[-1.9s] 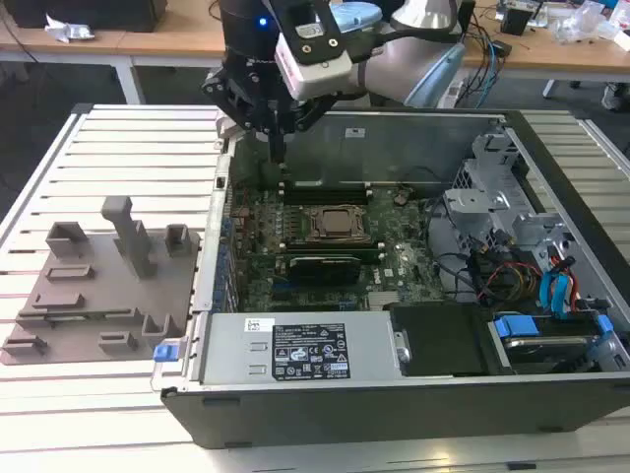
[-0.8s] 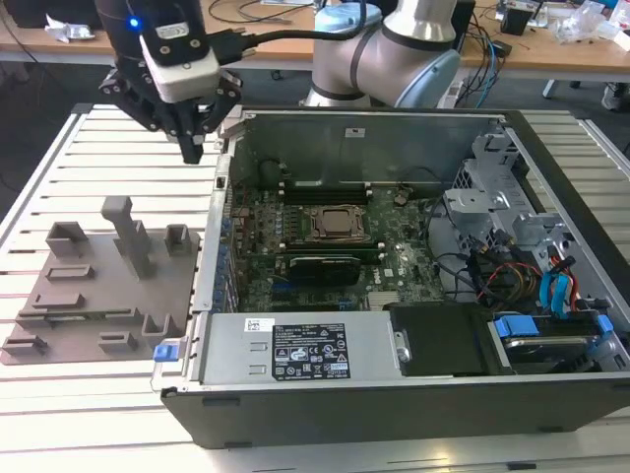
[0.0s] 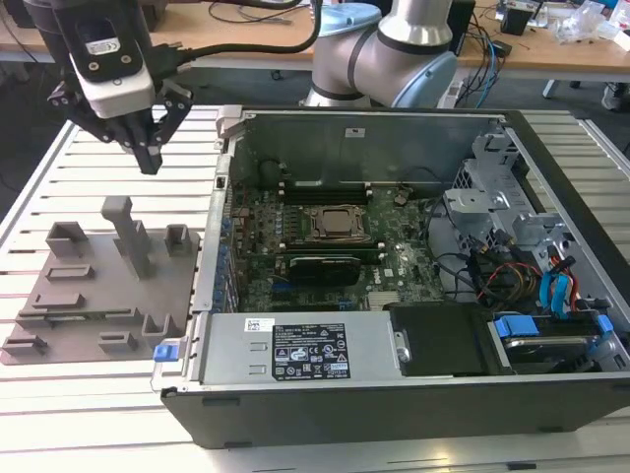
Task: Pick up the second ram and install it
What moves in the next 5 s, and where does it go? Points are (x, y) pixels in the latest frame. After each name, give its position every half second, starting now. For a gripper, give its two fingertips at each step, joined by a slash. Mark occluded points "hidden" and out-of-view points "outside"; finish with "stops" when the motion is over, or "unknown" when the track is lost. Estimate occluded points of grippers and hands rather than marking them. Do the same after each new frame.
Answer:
gripper: (155, 170)/(155, 170) (142, 176)/(142, 176) (120, 188)/(119, 188) (65, 199)/(65, 199) (38, 207)/(38, 207) (37, 207)/(37, 207) (37, 207)/(37, 207) (36, 206)/(36, 206) stops

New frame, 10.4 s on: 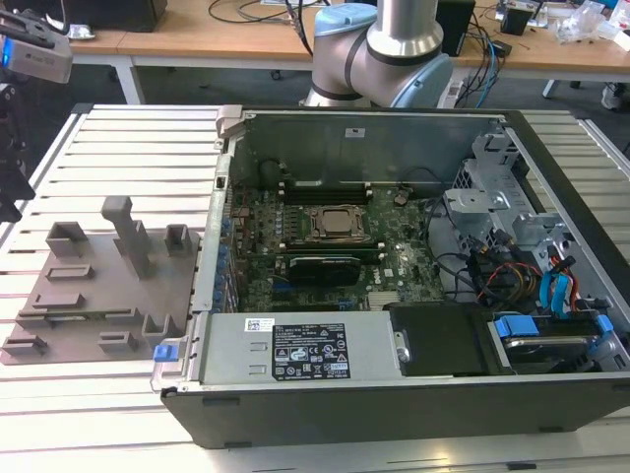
gripper: (28, 199)/(17, 219) (35, 210)/(24, 230) (43, 221)/(32, 241) (47, 227)/(37, 246) (51, 233)/(41, 252) (55, 240)/(46, 259) (61, 249)/(52, 268) (65, 255)/(56, 274) (68, 260)/(59, 279) (70, 264)/(62, 283) (73, 269)/(65, 287)

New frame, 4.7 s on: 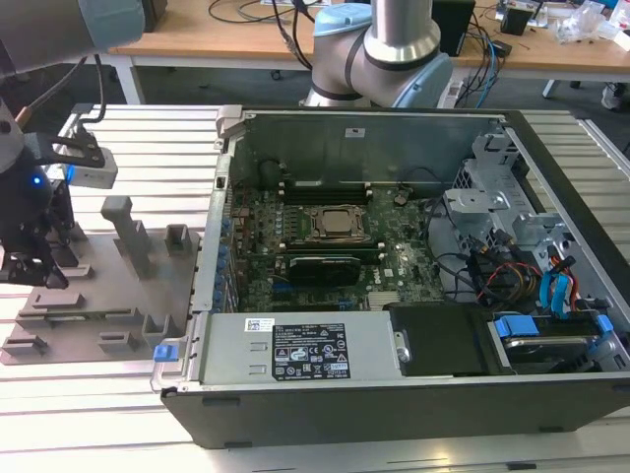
gripper: (71, 266)/(63, 284) (74, 271)/(66, 290) (76, 280)/(68, 299) (79, 289)/(72, 308) (83, 302)/(77, 320) (87, 307)/(80, 325) (93, 307)/(87, 325) (87, 307)/(81, 326) (87, 307)/(80, 326) (85, 312)/(82, 321) (84, 315)/(83, 318)

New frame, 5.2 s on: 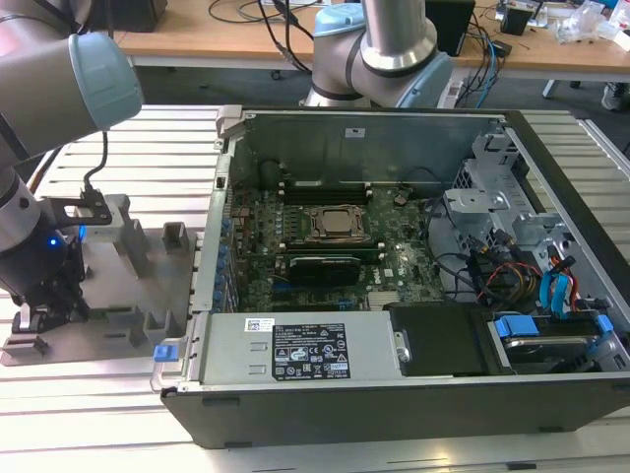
green RAM stick: (79, 315) (74, 312) (68, 305) (59, 294) (48, 280) (39, 266) (29, 253) (17, 236) (3, 215) (3, 209) (11, 207)
gripper: (84, 315)/(83, 318) (84, 315)/(83, 318) (76, 305)/(75, 307) (67, 294)/(66, 297) (58, 282)/(56, 285) (47, 269)/(46, 272) (36, 254)/(35, 257) (26, 242)/(25, 245) (10, 222)/(9, 225) outside (18, 208)/(16, 211)

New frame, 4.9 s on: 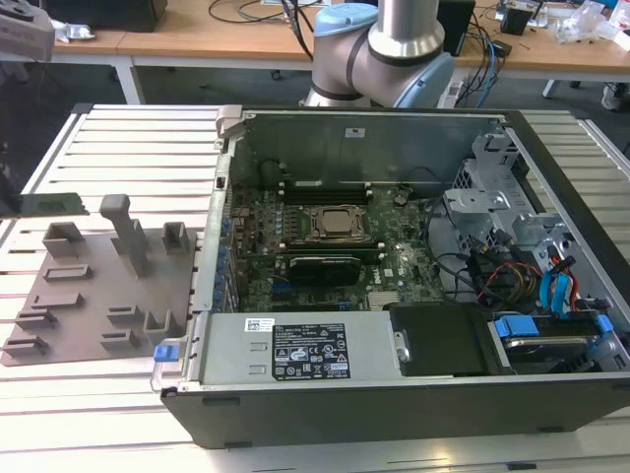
green RAM stick: (6, 207) (31, 206) (61, 206) (96, 206) (122, 206) (147, 206) (177, 205) (208, 205) (243, 205) (280, 205) (305, 203)
gripper: (6, 208)/(4, 211) (43, 208)/(42, 211) (71, 207)/(69, 210) (103, 207)/(102, 210) (138, 207)/(137, 210) (158, 206)/(158, 209) (182, 206)/(181, 209) (217, 206)/(217, 209) (249, 206)/(249, 208) (277, 205)/(277, 208) (311, 204)/(311, 207)

